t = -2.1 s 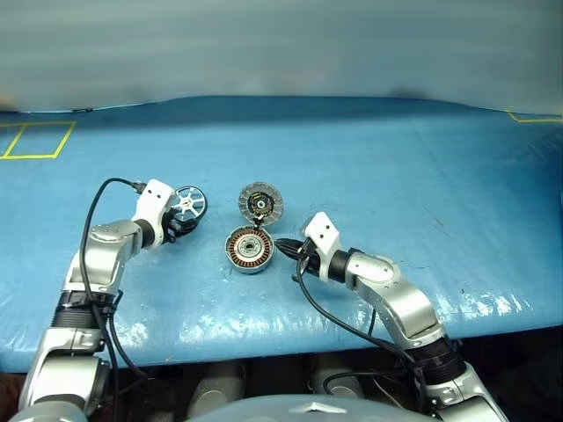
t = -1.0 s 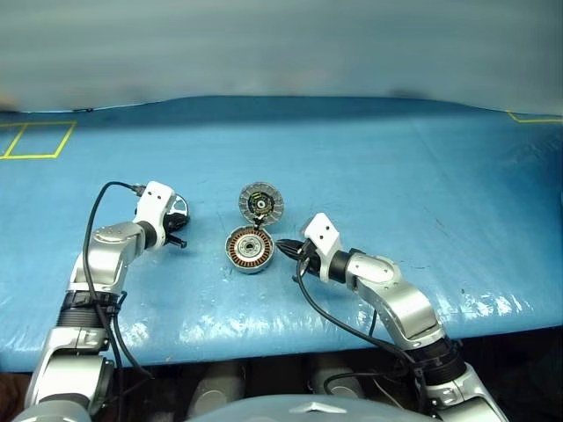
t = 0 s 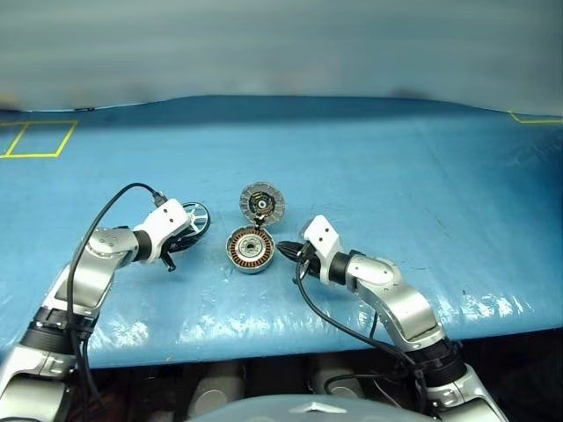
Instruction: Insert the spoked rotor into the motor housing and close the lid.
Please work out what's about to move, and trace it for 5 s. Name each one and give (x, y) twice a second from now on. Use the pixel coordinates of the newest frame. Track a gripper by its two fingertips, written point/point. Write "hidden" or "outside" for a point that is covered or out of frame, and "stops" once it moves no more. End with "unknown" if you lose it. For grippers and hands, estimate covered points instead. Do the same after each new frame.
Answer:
spoked rotor: (192, 220) (194, 221) (190, 222) (190, 222) (191, 221) (192, 221) (191, 221) (190, 220) (192, 216) (197, 211) (214, 218)
left gripper: (196, 230)/(200, 234) (203, 196)/(204, 207) (193, 201)/(187, 215) (190, 210)/(180, 227) (189, 214)/(177, 232) (191, 209)/(183, 227) (195, 210)/(188, 228) (196, 210)/(190, 229) (200, 208)/(194, 228) (205, 203)/(201, 224) (214, 210)/(212, 233)

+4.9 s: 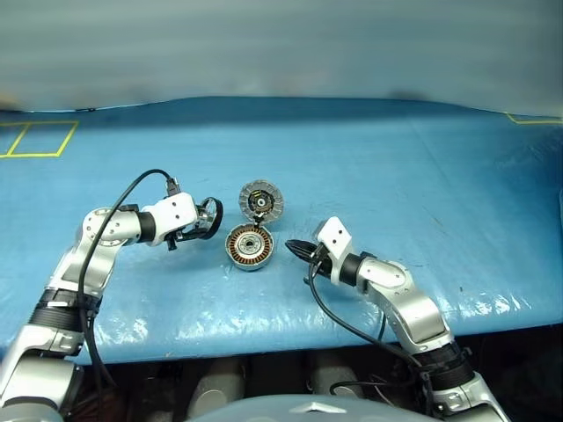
spoked rotor: (208, 218) (233, 221) (248, 226) (249, 229) (252, 232) (252, 231) (259, 239) (259, 243) stops
motor housing with copper coils: (248, 247) (251, 247) (260, 246) stops
left gripper: (210, 210)/(208, 232) (231, 212)/(228, 235) (245, 218)/(241, 239) (246, 219)/(242, 240) (251, 221)/(245, 242) (252, 221)/(248, 242) (254, 213)/(249, 245) (248, 206)/(248, 239) (236, 223)/(242, 255) (229, 228)/(240, 259) (229, 234)/(242, 263)
right gripper: (284, 244)/(286, 241) (282, 253)/(283, 250) (283, 258)/(284, 256) (284, 258)/(286, 256) (284, 258)/(286, 255) (284, 258)/(286, 255) (284, 258)/(286, 256) (284, 258)/(286, 256) (276, 240)/(277, 236) (258, 238)/(261, 235) (258, 223)/(260, 219)

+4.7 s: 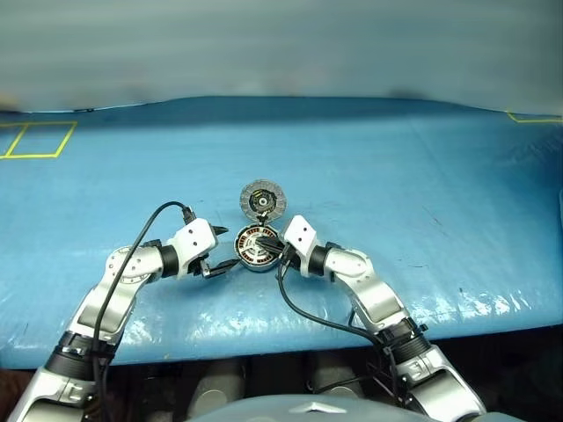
round metal motor lid: (263, 200) (261, 201) (260, 201) (255, 219) (250, 238) (252, 241) (254, 243) stops
left gripper: (229, 229)/(241, 259) (230, 236)/(243, 265) (231, 243)/(245, 271) (225, 242)/(241, 270) (220, 240)/(237, 267) (221, 241)/(239, 268) (221, 243)/(240, 270) (217, 246)/(238, 273) (216, 248)/(236, 274) (216, 250)/(235, 277) (216, 253)/(234, 279)
right gripper: (255, 240)/(258, 236) (259, 212)/(262, 208) (263, 183)/(267, 180) (254, 207)/(257, 204) (249, 236)/(252, 231) (249, 237)/(252, 230) (247, 240)/(253, 227) (241, 251)/(256, 223) stops

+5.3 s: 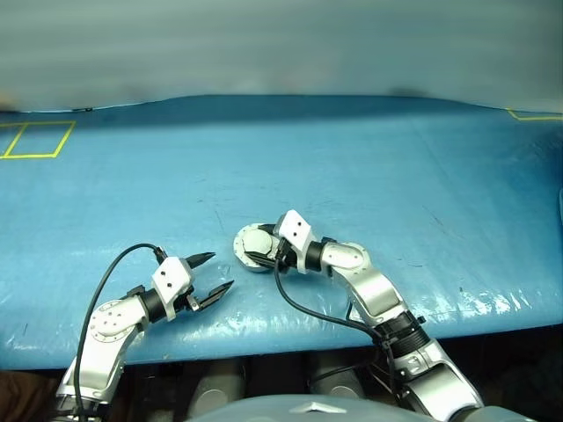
motor housing with copper coils: (258, 249) (257, 248) (261, 244) (263, 245) (264, 245) (265, 245) (268, 246) stops
round metal motor lid: (257, 245) (256, 244) (261, 241) (262, 241) (264, 240) (265, 241) (268, 241) stops
left gripper: (216, 253)/(235, 280) (216, 254)/(235, 280) (217, 255)/(236, 281) (218, 255)/(237, 281) (219, 254)/(237, 281) (237, 239)/(244, 247) (246, 235)/(249, 239) (252, 239)/(254, 242) stops
right gripper: (245, 252)/(257, 227) (243, 251)/(256, 226) (248, 248)/(260, 222) (250, 249)/(262, 222) (252, 249)/(263, 222) (252, 249)/(264, 222) (254, 250)/(266, 224) (257, 254)/(270, 225) (272, 224)/(289, 207) (291, 240)/(296, 239) (280, 244)/(286, 246)

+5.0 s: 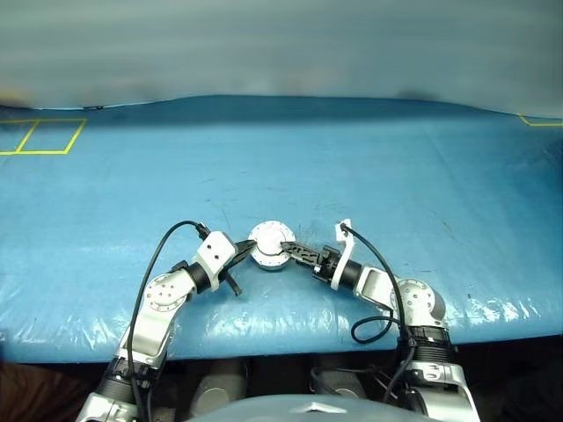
motor housing with copper coils: (271, 246) (271, 242) (278, 233) (296, 188) (273, 200) (264, 208) (258, 215) (252, 217) (224, 218) (200, 218) (176, 217)
round metal motor lid: (271, 243) (270, 239) (277, 229) (296, 183) (273, 197) (264, 206) (258, 214) (252, 215) (224, 215) (199, 213) (174, 212)
left gripper: (254, 240)/(257, 243) (254, 240)/(256, 243) (265, 234)/(267, 236) (257, 221)/(274, 223) (261, 215)/(267, 210) (257, 210)/(260, 201) (258, 209)/(261, 197) (251, 212)/(254, 199) (221, 213)/(220, 200) (184, 212)/(174, 193) (146, 210)/(128, 186)
right gripper: (280, 244)/(286, 246) (285, 241)/(288, 244) (294, 228)/(296, 235) (316, 188)/(316, 200) (294, 198)/(296, 211) (286, 204)/(290, 216) (280, 209)/(285, 220) (284, 203)/(289, 215) (300, 180)/(306, 197) stops

